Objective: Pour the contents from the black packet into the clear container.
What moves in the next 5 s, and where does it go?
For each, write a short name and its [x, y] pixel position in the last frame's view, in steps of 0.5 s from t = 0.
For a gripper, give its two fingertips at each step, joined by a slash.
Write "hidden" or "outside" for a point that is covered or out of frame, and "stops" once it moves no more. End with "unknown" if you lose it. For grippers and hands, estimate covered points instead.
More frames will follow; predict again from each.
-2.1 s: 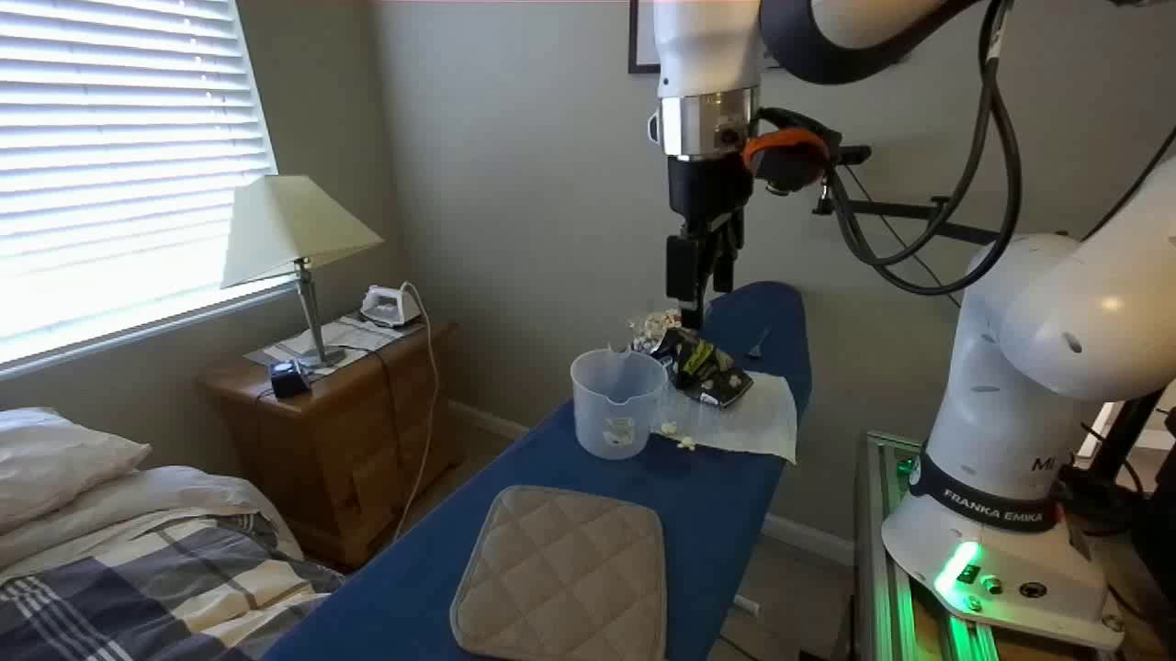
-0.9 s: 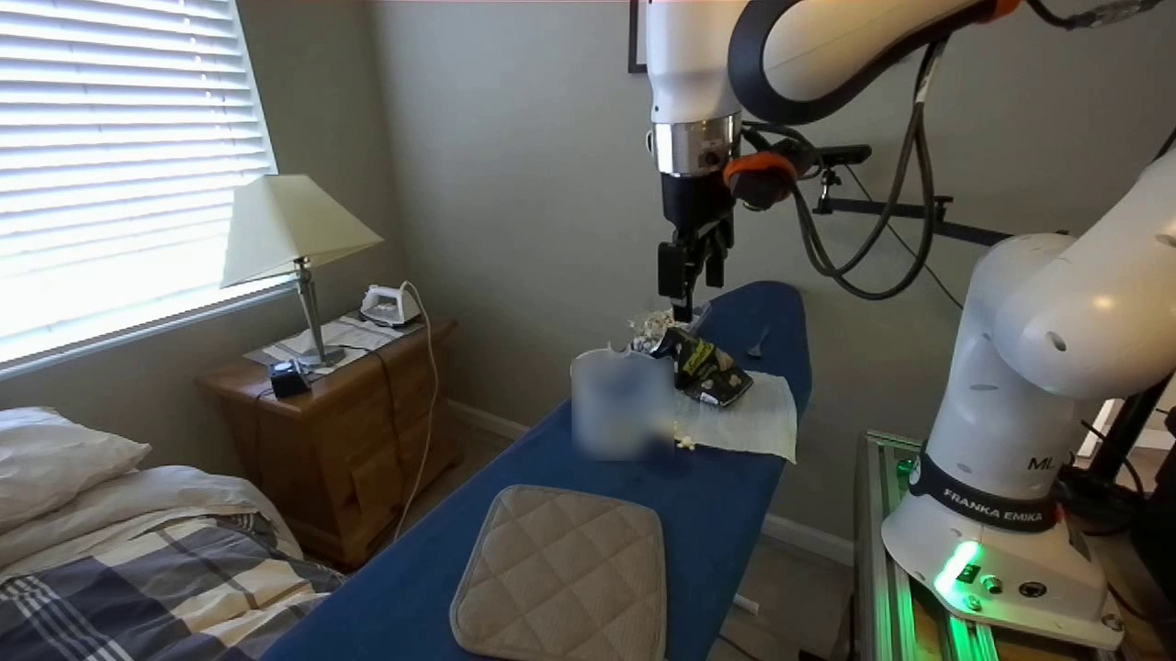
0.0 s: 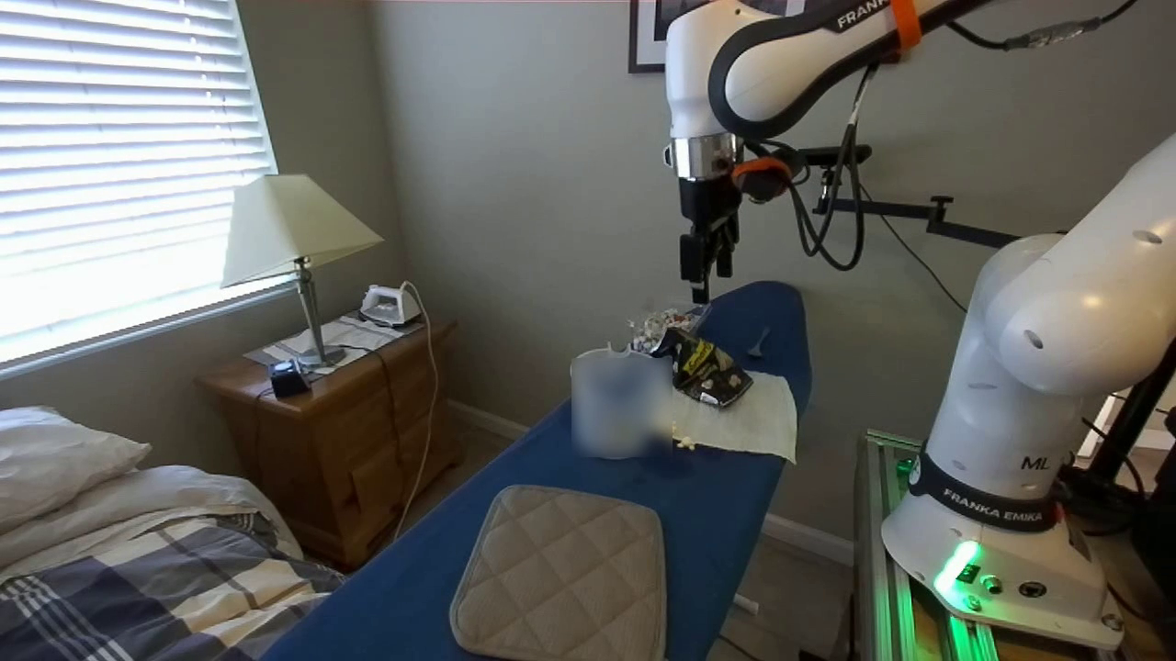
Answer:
black snack packet: [700, 367] [700, 367] [700, 367] [700, 367] [700, 367] [699, 367] [699, 367] [697, 367] [684, 360] [669, 332] [667, 299]
gripper: [724, 276]/[702, 301] [722, 282]/[700, 306] [737, 303]/[716, 322] [740, 316]/[720, 335] [732, 330]/[714, 350] [729, 349]/[716, 363] [721, 361]/[718, 365] [716, 365]/[716, 365] [704, 358]/[704, 359] [686, 330]/[686, 331] [683, 296]/[683, 296]

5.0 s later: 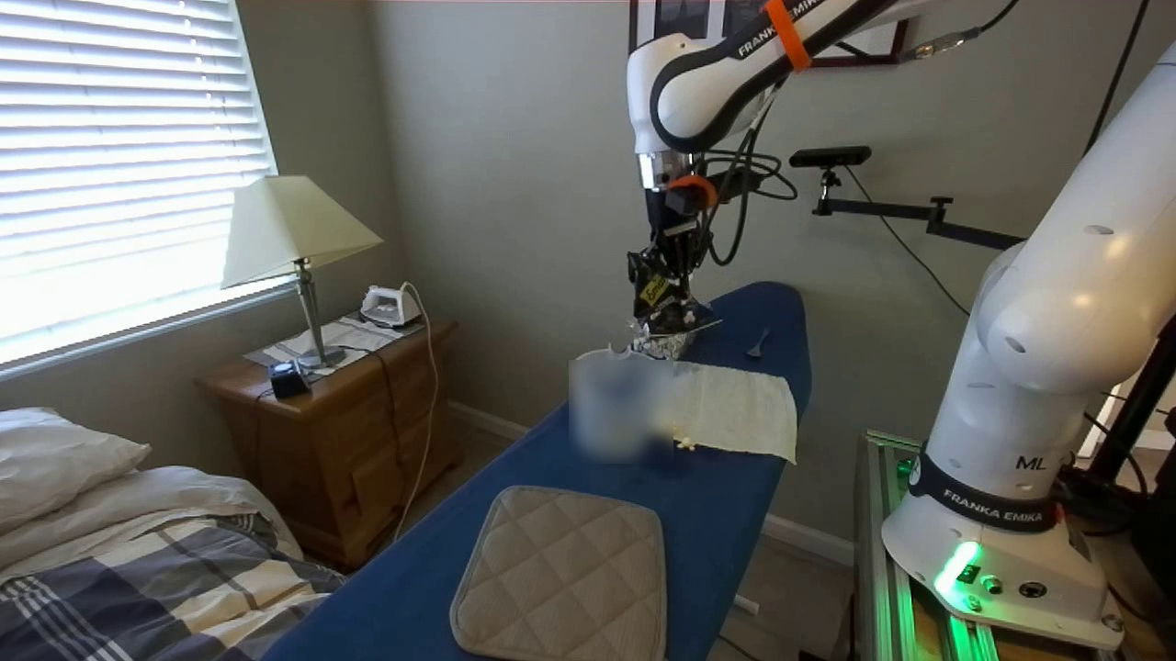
black snack packet: [667, 299] [662, 296] [658, 292] [658, 289] [676, 296] [703, 310] [725, 325] [716, 338] [711, 351] [713, 364] [714, 377]
gripper: [683, 296]/[683, 296] [686, 293]/[686, 293] [674, 291]/[673, 291] [670, 292]/[670, 292] [690, 294]/[690, 294] [735, 298]/[734, 298] [746, 315]/[746, 315] [736, 330]/[736, 330] [732, 342]/[732, 342] [731, 347]/[728, 354] [729, 336]/[721, 355]

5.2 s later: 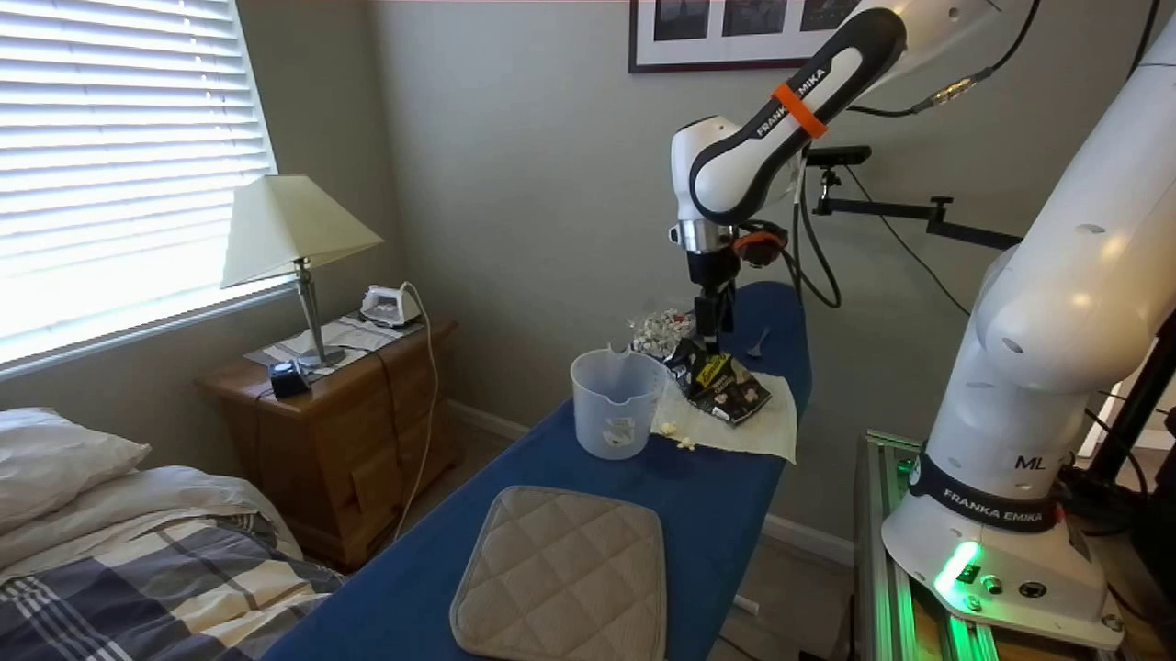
gripper: [728, 331]/[715, 352] [725, 308]/[691, 328] [747, 295]/[701, 307] [766, 295]/[716, 306] [762, 313]/[710, 313] [754, 338]/[705, 327] [754, 355]/[708, 342] [749, 361]/[704, 348] [741, 378]/[695, 366] [717, 370]/[694, 364] [707, 369]/[707, 369]

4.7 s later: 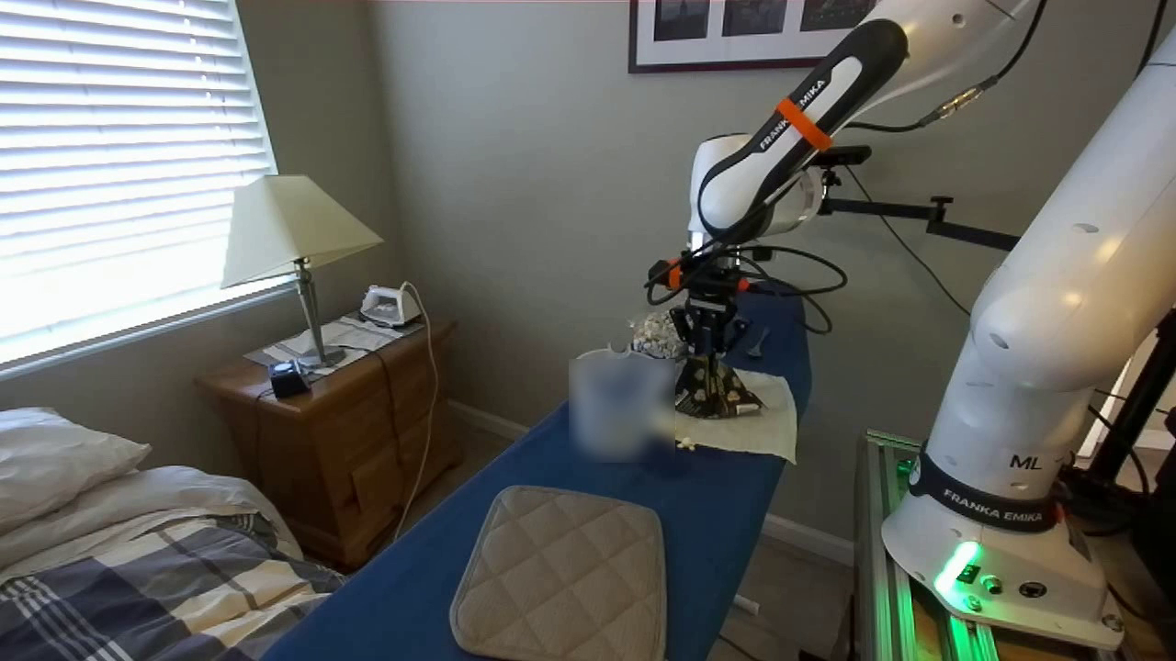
black snack packet: [711, 387] [710, 386] [696, 355] [681, 316] [673, 292] [671, 267] [687, 253] [670, 249] stops
gripper: [713, 370]/[698, 366] [709, 370]/[709, 370] [697, 340]/[696, 340] [671, 291]/[670, 291] [667, 277]/[666, 277] [664, 251]/[663, 251] [683, 238]/[683, 238] [666, 237]/[665, 237] [653, 233]/[653, 233] stops

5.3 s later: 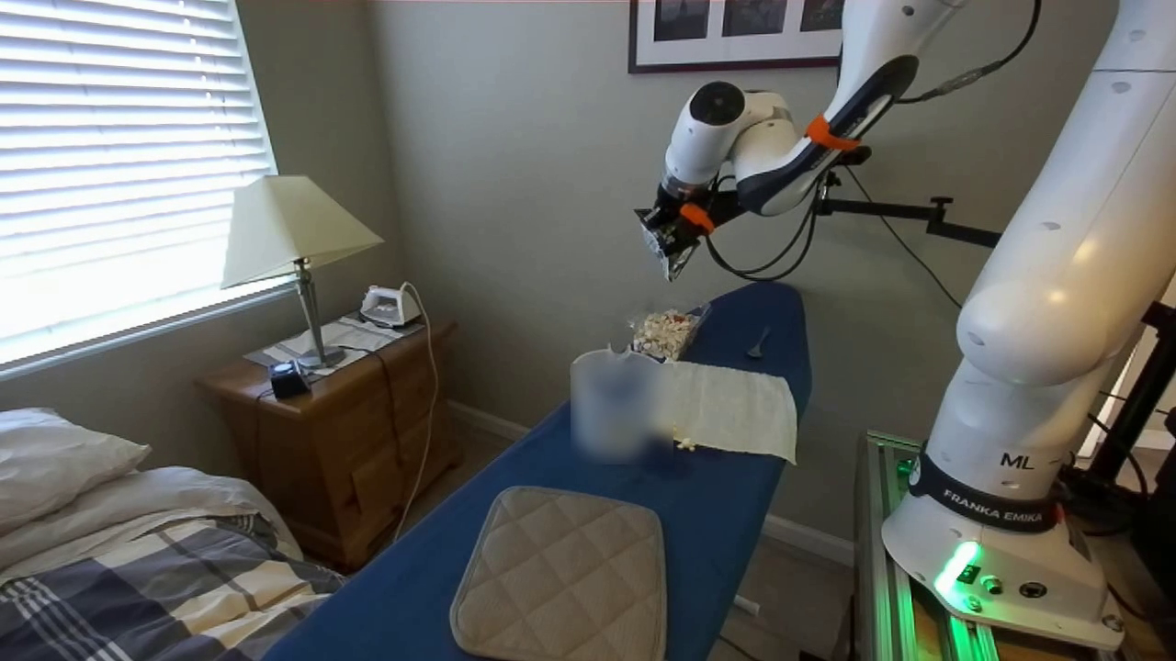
gripper: [661, 228]/[661, 228] [658, 231]/[657, 231] [657, 235]/[657, 235] [658, 249]/[658, 249] [655, 251]/[655, 251] [658, 237]/[657, 238] [649, 229]/[648, 229] [646, 225]/[645, 225] [673, 227]/[672, 227] [668, 231]/[668, 231] [671, 238]/[670, 238]

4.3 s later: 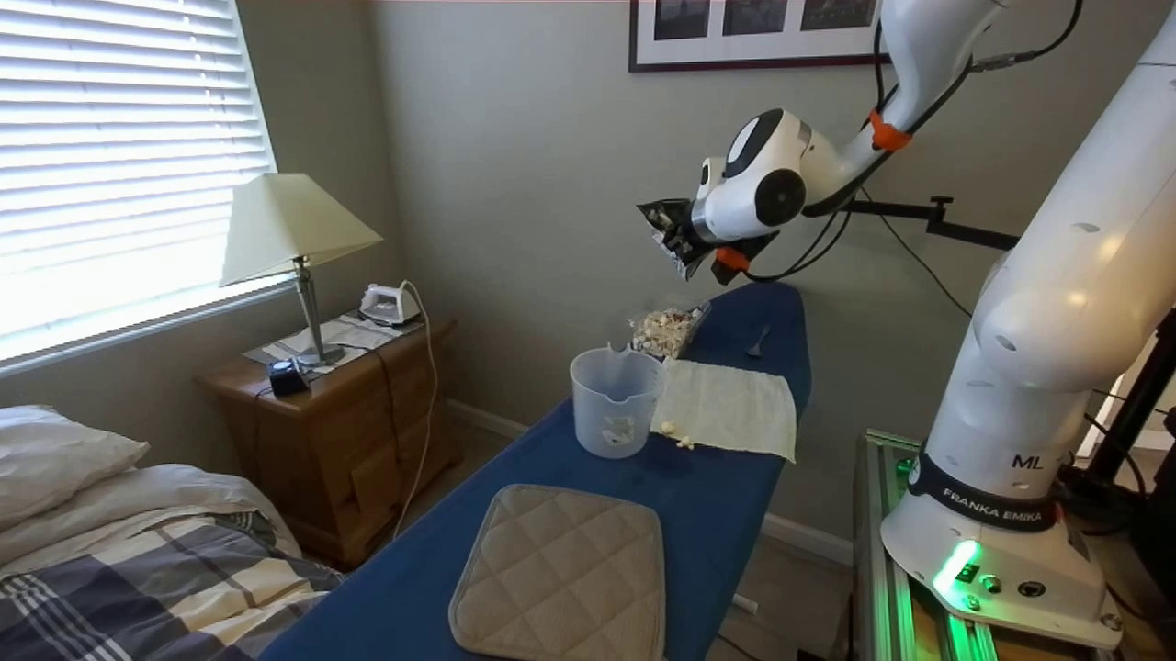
black snack packet: [674, 235] [675, 242] [676, 249] [676, 254] [685, 253] [715, 278] [730, 310] [725, 331] [720, 353] [714, 372] [709, 384]
gripper: [671, 230]/[671, 230] [670, 236]/[669, 236] [669, 236]/[669, 236] [670, 239]/[669, 240] [677, 236]/[677, 237] [706, 255]/[706, 255] [728, 302]/[727, 302] [728, 330]/[728, 330] [720, 342]/[716, 343] [723, 337]/[697, 344] [723, 324]/[682, 335]

